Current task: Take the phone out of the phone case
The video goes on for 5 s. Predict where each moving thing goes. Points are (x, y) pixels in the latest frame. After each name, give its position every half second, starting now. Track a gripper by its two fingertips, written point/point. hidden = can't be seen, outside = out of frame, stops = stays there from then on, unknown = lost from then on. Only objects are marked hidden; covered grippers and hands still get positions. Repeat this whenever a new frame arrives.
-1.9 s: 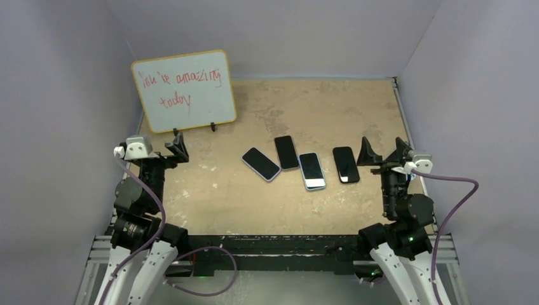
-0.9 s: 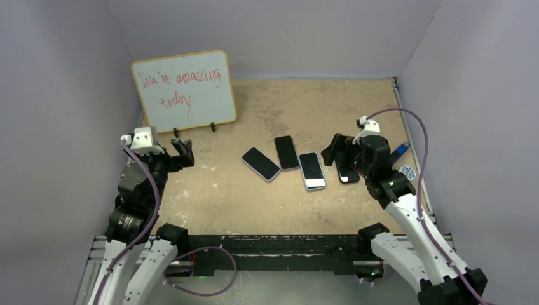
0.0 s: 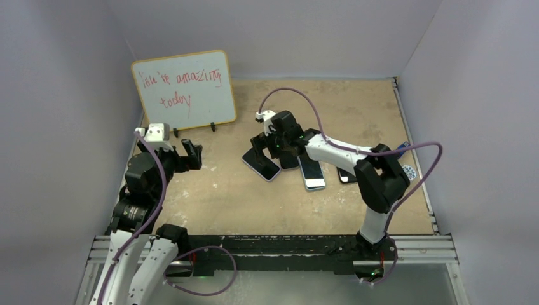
black smartphone: (261, 164) (261, 164) (261, 165) (260, 165) (257, 168) (253, 172) (252, 174) (252, 174) (251, 175) (247, 165) (241, 154)
lavender phone case: (261, 164) (261, 164) (261, 165) (260, 165) (257, 168) (253, 172) (252, 174) (252, 174) (251, 175) (247, 165) (241, 154)
robot's left gripper: (173, 145)/(201, 145) (173, 145)/(201, 146) (174, 145)/(202, 146) (186, 151)/(211, 151) (209, 164)/(228, 161) (222, 172)/(237, 165) (231, 174)/(241, 165) (239, 172)/(245, 164) (245, 167)/(246, 165) (246, 162)/(247, 161) (231, 143)/(232, 142)
robot's right gripper: (257, 160)/(274, 148) (253, 171)/(268, 156) (255, 173)/(270, 158) (256, 174)/(269, 162) (255, 175)/(267, 164) (248, 181)/(260, 171) (246, 181)/(259, 172) (245, 182)/(257, 173) (245, 181)/(258, 173) (245, 179)/(261, 168) (252, 168)/(267, 157)

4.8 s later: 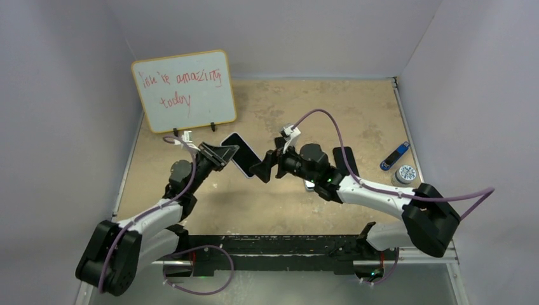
black smartphone: (243, 155) (237, 150) (233, 147) (232, 145) (234, 146) (237, 148) (237, 150) (236, 151) (235, 151) (233, 150) (232, 147)
lavender phone case: (243, 155) (237, 150) (233, 147) (232, 145) (234, 146) (237, 148) (237, 150) (236, 151) (235, 151) (233, 150) (232, 147)
robot's left gripper: (236, 147)/(237, 146) (225, 139)/(226, 138) (224, 138)/(225, 137) (224, 137)/(224, 136) (228, 139)/(228, 138) (232, 138)/(232, 137) (231, 141)/(232, 140) (230, 143)/(230, 142) (228, 143)/(228, 142) (225, 141)/(225, 140) (224, 139)/(223, 138)
robot's right gripper: (250, 168)/(266, 157) (250, 167)/(261, 157) (244, 166)/(250, 158) (242, 166)/(243, 163) (243, 171)/(243, 171) (243, 176)/(246, 169) (246, 170)/(252, 156) (248, 169)/(255, 154) (247, 169)/(253, 154) (245, 172)/(249, 158) (242, 171)/(244, 161)

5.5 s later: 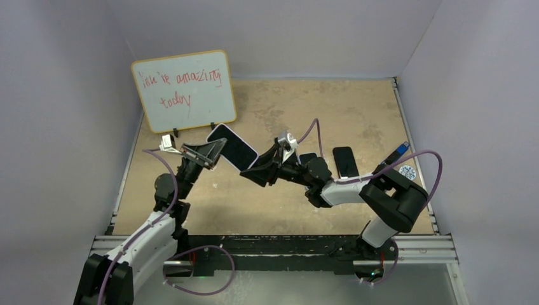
black smartphone: (232, 147) (238, 146) (238, 149) (236, 154) (235, 156) (236, 158) (237, 159) stops
lavender phone case: (232, 147) (238, 146) (238, 149) (236, 154) (235, 156) (236, 157) stops
robot's left gripper: (226, 139)/(226, 139) (232, 134)/(232, 134) (237, 139)/(238, 139) (237, 141)/(238, 142) (238, 145)/(239, 147) (239, 147)/(239, 149) stops
robot's right gripper: (240, 172)/(241, 164) (242, 170)/(244, 162) (246, 172)/(247, 167) (251, 184)/(255, 167) (245, 184)/(246, 168) (243, 180)/(243, 175) (242, 181)/(242, 177) (242, 177)/(242, 177) (244, 182)/(245, 170) (244, 184)/(245, 169) (243, 181)/(243, 176)

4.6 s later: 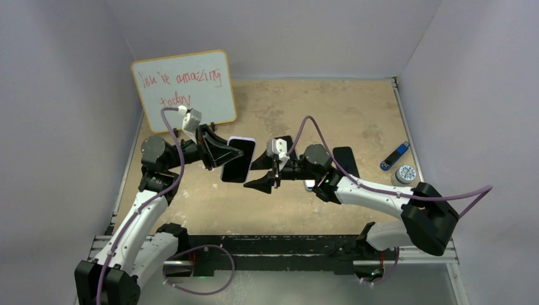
robot's left gripper: (242, 148)/(243, 151) (244, 149)/(244, 151) (245, 152)/(245, 154) (246, 150)/(246, 153) (246, 148)/(247, 149) (243, 145)/(243, 146) (234, 140)/(234, 140) stops
robot's right gripper: (243, 184)/(244, 168) (244, 180)/(244, 177) (243, 178)/(243, 177) (244, 175)/(244, 174) (244, 167)/(244, 166) (252, 180)/(255, 167) (251, 176)/(255, 163) (251, 173)/(256, 162) (255, 168)/(261, 158) (253, 170)/(258, 160) (248, 172)/(251, 162)

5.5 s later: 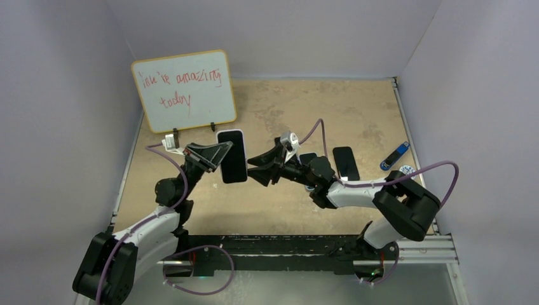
black smartphone: (232, 156) (235, 158) (241, 166) (244, 170) (246, 172) (247, 175) (247, 173) (246, 170) (245, 169) (247, 171) (233, 168)
lavender phone case: (232, 156) (235, 158) (241, 166) (244, 170) (246, 172) (247, 175) (248, 173) (248, 170) (248, 170) (249, 170) (252, 166)
robot's left gripper: (232, 142)/(232, 142) (235, 143)/(235, 144) (241, 152)/(242, 153) (238, 162)/(247, 160) (232, 162)/(249, 162) (236, 173)/(256, 180) (243, 175)/(257, 184) (245, 173)/(255, 179) (246, 173)/(247, 173) (252, 178)/(254, 179) (231, 169)/(233, 170)
robot's right gripper: (243, 170)/(247, 161) (242, 170)/(244, 163) (249, 176)/(249, 175) (256, 177)/(256, 177) (258, 174)/(259, 174) (258, 175)/(258, 175) (256, 177)/(256, 177) (253, 177)/(254, 177) (252, 174)/(252, 174) (256, 179)/(256, 179) (260, 174)/(260, 174)

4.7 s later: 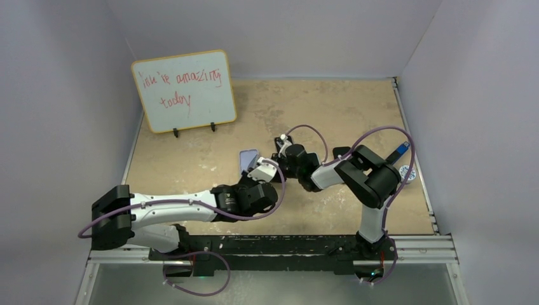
black smartphone: (248, 173) (222, 164) (217, 161) (218, 165) (218, 165) (218, 165) hidden hidden hidden hidden hidden
lavender phone case: (250, 169) (254, 164) (256, 165) (256, 165) (257, 161) (270, 136) (308, 117) (312, 119) stops
robot's left gripper: (247, 178)/(249, 179) (221, 168)/(223, 168) (220, 163)/(222, 163) (221, 171)/(231, 174) (211, 171)/(231, 175) (210, 161)/(233, 160) (215, 166)/(237, 167) stops
robot's right gripper: (258, 176)/(258, 176) (261, 172)/(261, 172) (262, 172)/(262, 173) (262, 172)/(262, 172) (263, 171)/(264, 171) (279, 143)/(279, 143) (320, 122)/(320, 122) (319, 126)/(326, 126) (315, 128)/(335, 127) (287, 147)/(307, 141) (276, 157)/(295, 150)

